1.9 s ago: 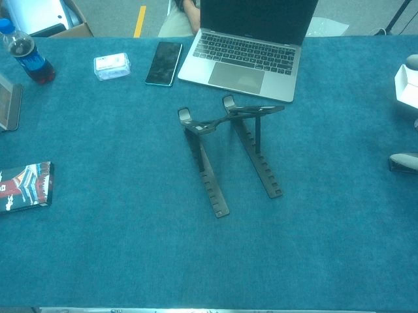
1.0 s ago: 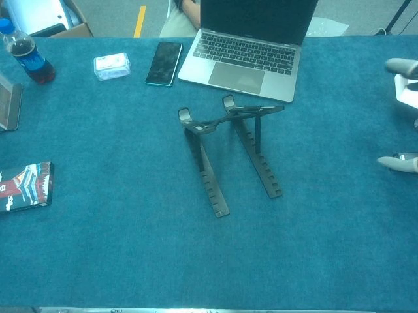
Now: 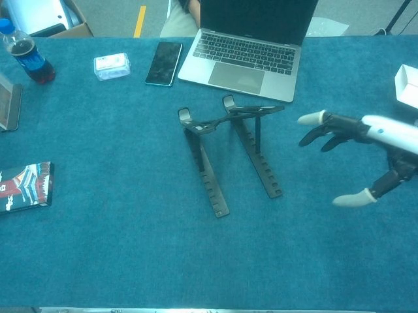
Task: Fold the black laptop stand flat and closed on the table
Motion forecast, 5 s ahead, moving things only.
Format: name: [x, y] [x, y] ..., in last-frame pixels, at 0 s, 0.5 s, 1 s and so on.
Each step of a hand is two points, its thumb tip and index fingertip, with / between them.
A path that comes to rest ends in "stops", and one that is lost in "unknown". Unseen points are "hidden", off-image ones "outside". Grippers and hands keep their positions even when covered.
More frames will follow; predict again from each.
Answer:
black laptop stand: [230, 146] [230, 146] [229, 144] [226, 130] [221, 118] [220, 115] stops
right robot hand: [334, 202]/[299, 121] [298, 204]/[262, 136] [265, 179]/[232, 118] [245, 148]/[216, 88] [233, 130]/[209, 74] [232, 124]/[209, 70] [236, 126]/[214, 75] [226, 132]/[203, 80] [191, 148]/[163, 93] [182, 155]/[155, 104] [182, 146]/[160, 98]

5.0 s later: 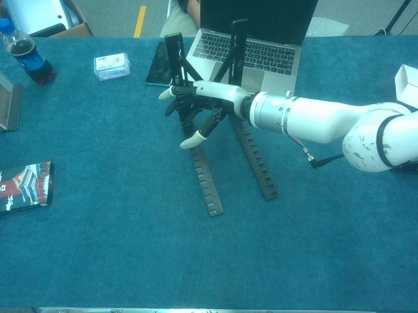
black laptop stand: [217, 113] [217, 113] [217, 113] [217, 113] [217, 113] [217, 113] [219, 119] [223, 132] [226, 155] stops
right robot hand: [182, 146]/[160, 98] [180, 147]/[159, 98] [184, 118]/[153, 49] [192, 88]/[158, 3] [193, 74]/[162, 1] [177, 76]/[151, 3] [172, 93]/[141, 18] [177, 98]/[140, 16] [184, 91]/[147, 4] [227, 120]/[191, 48] [261, 142]/[216, 80]

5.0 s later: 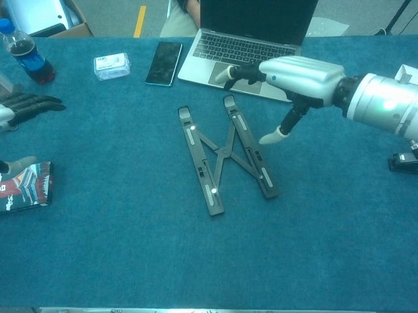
left robot hand: [35, 159]/[65, 108] [67, 168]/[100, 121] [96, 173]/[132, 129] [123, 161]/[157, 119] [133, 160]/[167, 119] [140, 160]/[174, 119] [143, 162]/[176, 121] [148, 164]/[181, 124] [161, 169]/[193, 127] [173, 169]/[201, 127] [177, 170]/[204, 127]
right robot hand: [261, 142]/[216, 80] [275, 145]/[229, 90] [289, 145]/[242, 93] [293, 155]/[244, 98] [300, 168]/[253, 113] [304, 183]/[258, 129] [302, 181]/[268, 125] [291, 190]/[258, 136] [289, 194]/[258, 139] [287, 196]/[255, 140] [281, 198]/[251, 143]

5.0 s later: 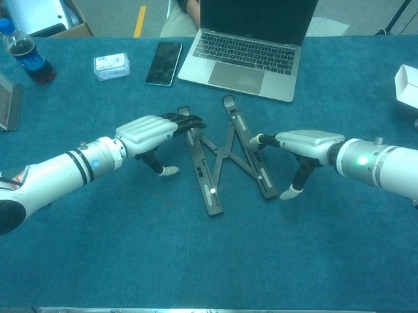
black laptop stand: [225, 155] [222, 155] [210, 156] [203, 158] [199, 160] [195, 161] [194, 162] stops
left robot hand: [177, 170]/[204, 127] [174, 170]/[201, 126] [170, 166]/[196, 124] [168, 167]/[194, 125] [168, 167]/[195, 125] [166, 167]/[191, 123] [163, 165]/[187, 122] [163, 167]/[188, 124] [158, 159]/[182, 114] [130, 132]/[150, 80] [104, 117]/[120, 61]
right robot hand: [281, 198]/[251, 143] [282, 202]/[250, 149] [266, 203]/[234, 148] [255, 203]/[225, 149] [246, 203]/[215, 147] [235, 204]/[204, 148] [239, 203]/[207, 147] [234, 203]/[202, 147] [237, 196]/[202, 138] [243, 185]/[194, 134] [236, 178]/[176, 144]

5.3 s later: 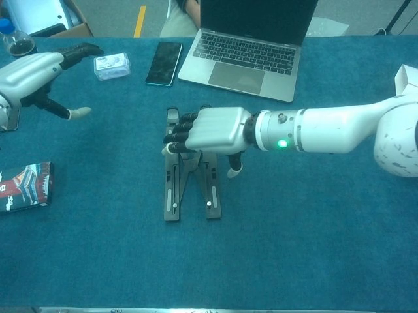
left robot hand: [90, 110]/[103, 53] [84, 108]/[95, 52] [81, 108]/[91, 52] [80, 108]/[89, 52] [81, 108]/[91, 52] [83, 109]/[93, 54] [85, 110]/[95, 54] [86, 110]/[97, 55] [88, 111]/[99, 56] [83, 108]/[93, 52] [41, 103]/[44, 41]
right robot hand: [229, 175]/[163, 152] [224, 182]/[158, 166] [221, 185]/[156, 172] [218, 186]/[153, 170] [216, 186]/[152, 168] [213, 185]/[152, 167] [209, 183]/[152, 165] [207, 182]/[151, 165] [211, 177]/[157, 158] [236, 150]/[189, 116] [309, 116]/[282, 61]

